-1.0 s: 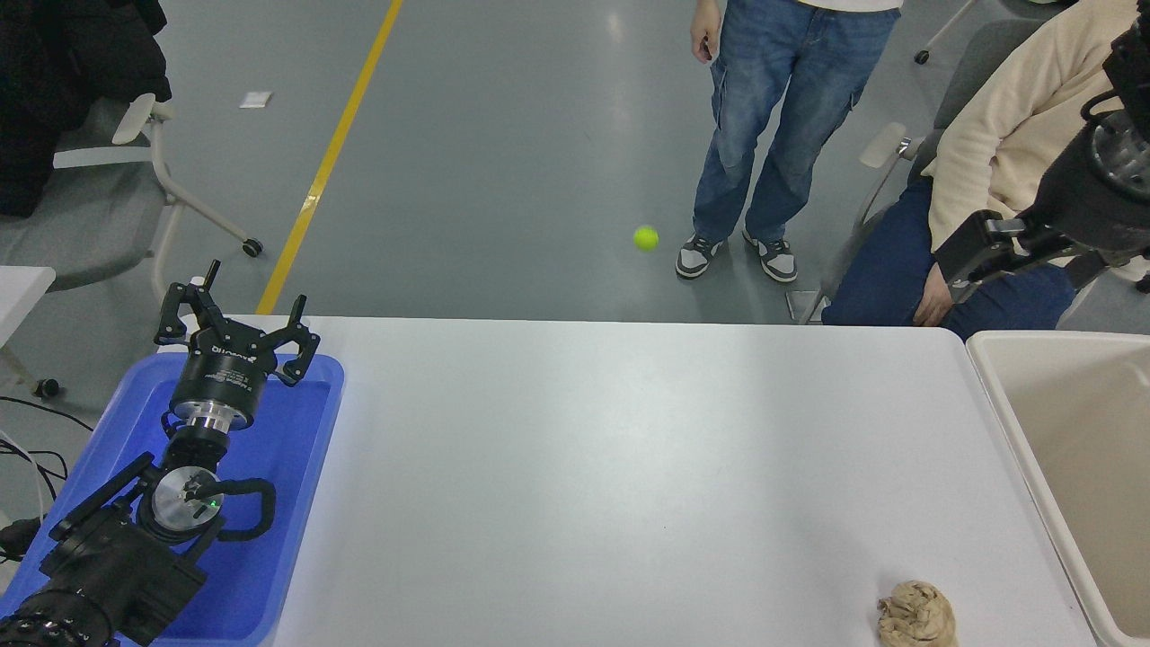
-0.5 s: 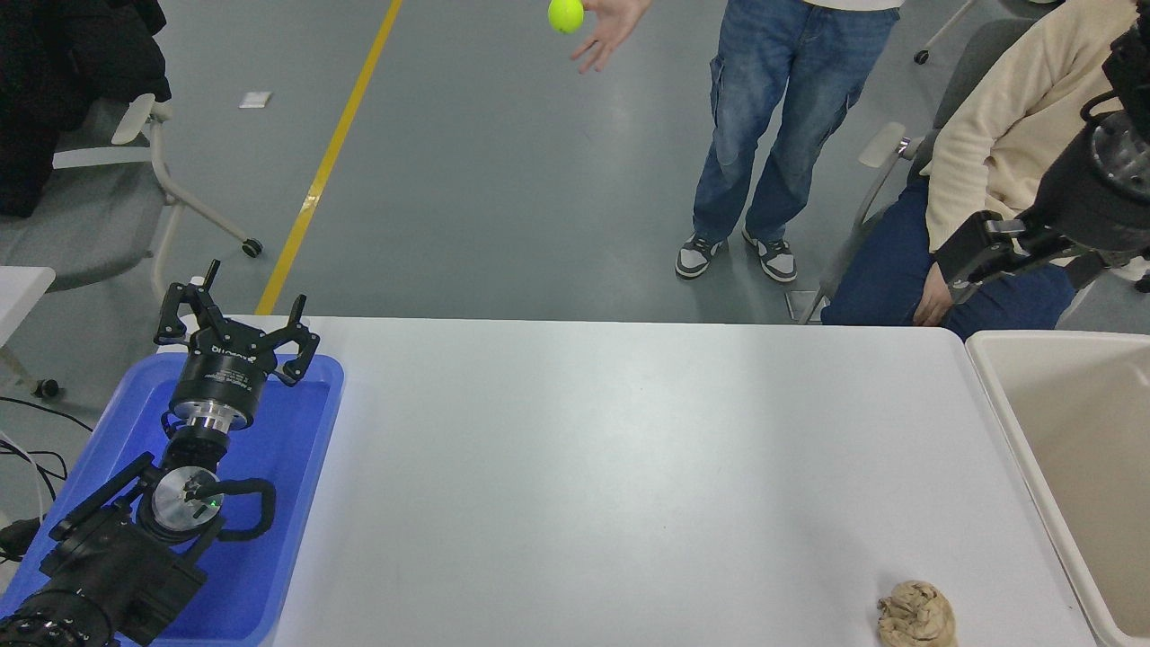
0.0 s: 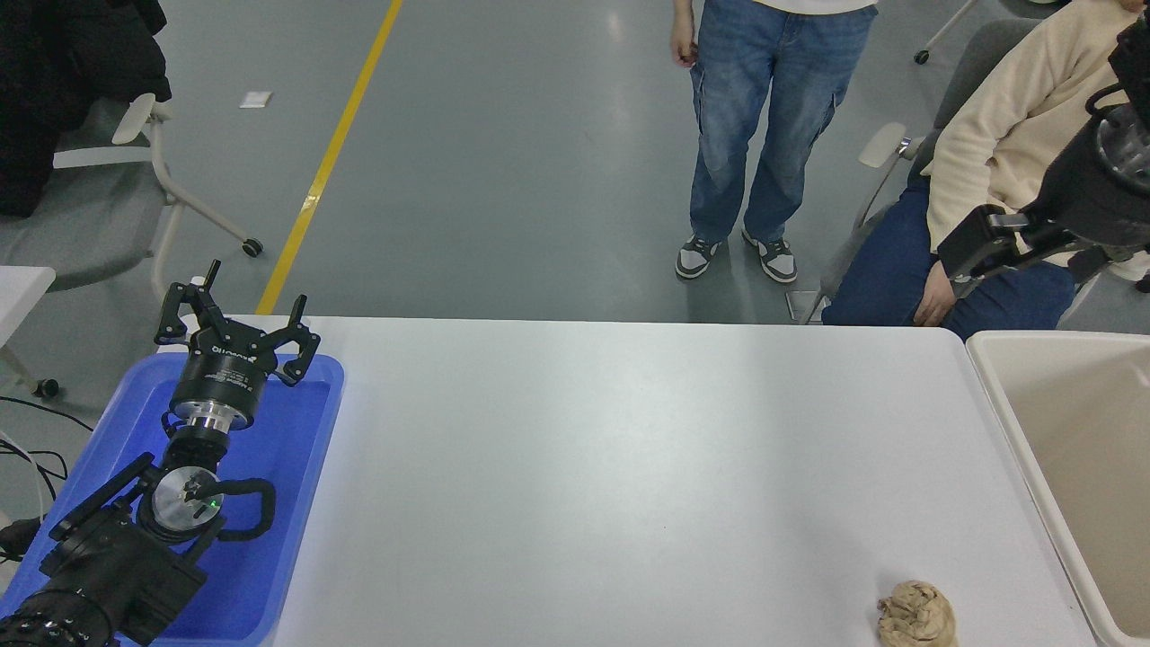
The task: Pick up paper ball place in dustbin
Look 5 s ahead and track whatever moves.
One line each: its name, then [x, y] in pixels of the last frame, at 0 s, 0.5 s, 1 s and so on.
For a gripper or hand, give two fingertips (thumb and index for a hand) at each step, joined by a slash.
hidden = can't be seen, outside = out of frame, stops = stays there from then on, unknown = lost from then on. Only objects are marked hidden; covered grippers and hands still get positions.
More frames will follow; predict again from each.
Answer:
crumpled brown paper ball: [916, 616] [916, 616] [916, 616] [916, 616] [916, 616] [916, 616] [916, 616] [921, 621] [933, 610] [958, 549] [1014, 395]
yellow-green tennis ball: hidden hidden hidden hidden hidden hidden hidden hidden [719, 304] [727, 188] [809, 82]
standing person's left hand: [694, 58]/[685, 67] [675, 59]/[668, 68] [713, 56]/[706, 64] [721, 50]/[712, 56] [722, 48]/[714, 54] [710, 37]/[702, 43] [717, 27]/[708, 34] [770, 30]/[761, 43] [751, 26]/[742, 37] [754, 32]/[744, 44] [814, 28]/[790, 60]
standing person's right hand: outside outside outside [1024, 22]/[1047, 34] [942, 36]/[967, 48] [962, 61]/[1003, 91] [989, 33]/[1007, 45] outside [940, 24]/[953, 32] [904, 28]/[920, 31] [912, 20]/[921, 28]
seated person's left hand: [942, 316]/[916, 323] [940, 316]/[916, 323] [914, 316]/[892, 322] [813, 318]/[795, 322] [807, 356]/[785, 367] outside outside [755, 322]/[740, 341] [716, 289]/[719, 317] [733, 169]/[728, 207] [818, 79]/[800, 102]
seated person's right hand: outside outside outside [1085, 97]/[1110, 75] [956, 193]/[998, 165] [890, 240]/[930, 212] [833, 251]/[865, 227] [811, 238]/[840, 215] [857, 221]/[889, 195] [972, 131]/[1015, 111] outside
robot's right gripper: [958, 280]/[1070, 266] [956, 284]/[1068, 271] [953, 319]/[1062, 313] [922, 473]/[1018, 476] [892, 533]/[979, 540] [877, 588]/[957, 592] [886, 608]/[961, 611] [917, 615]/[917, 615] [935, 604]/[935, 604] [950, 537]/[950, 537] [1014, 371]/[1014, 371]

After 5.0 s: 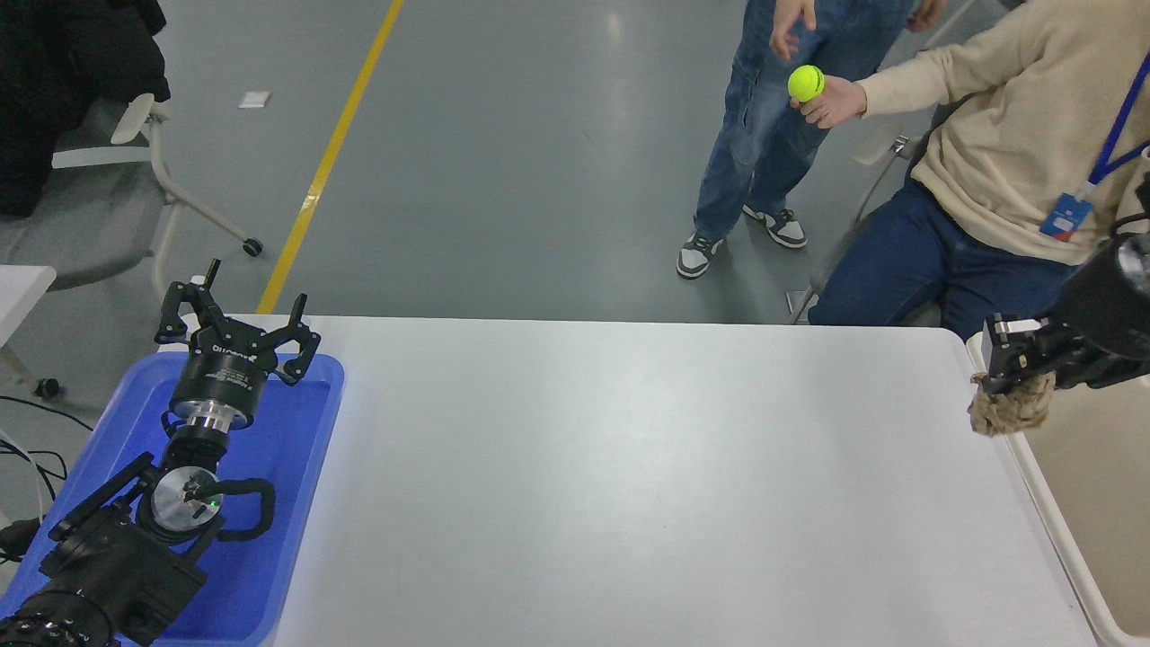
crumpled brown paper ball: [1010, 401] [1067, 333] [1109, 336] [1142, 409] [1147, 432] [1148, 454] [1147, 464] [1143, 457] hidden hidden hidden
yellow-green tennis ball: [807, 84] [846, 55] [893, 39] [907, 47] hidden hidden hidden hidden hidden hidden hidden
standing person's left hand: [810, 27]/[787, 59] [864, 41]/[835, 66] [896, 36]/[881, 58] [851, 70]/[837, 84] [803, 84]/[795, 105] [785, 72]/[780, 90] outside outside [809, 2]/[787, 16] outside outside
standing person's right hand: [911, 22]/[920, 31] [918, 3]/[927, 16] [895, 18]/[892, 62] [900, 29]/[909, 70] outside outside outside outside outside outside outside
seated person's left hand: [816, 81]/[798, 104] [847, 91]/[825, 111] [859, 225]/[834, 247] [860, 233]/[834, 251] [867, 245]/[842, 257] stops
robot's right gripper: [1009, 378]/[1009, 378] [1061, 298]/[1061, 298] [1108, 312]/[1108, 312] outside outside outside outside outside outside [1004, 297]/[978, 363] [943, 231]/[889, 285]

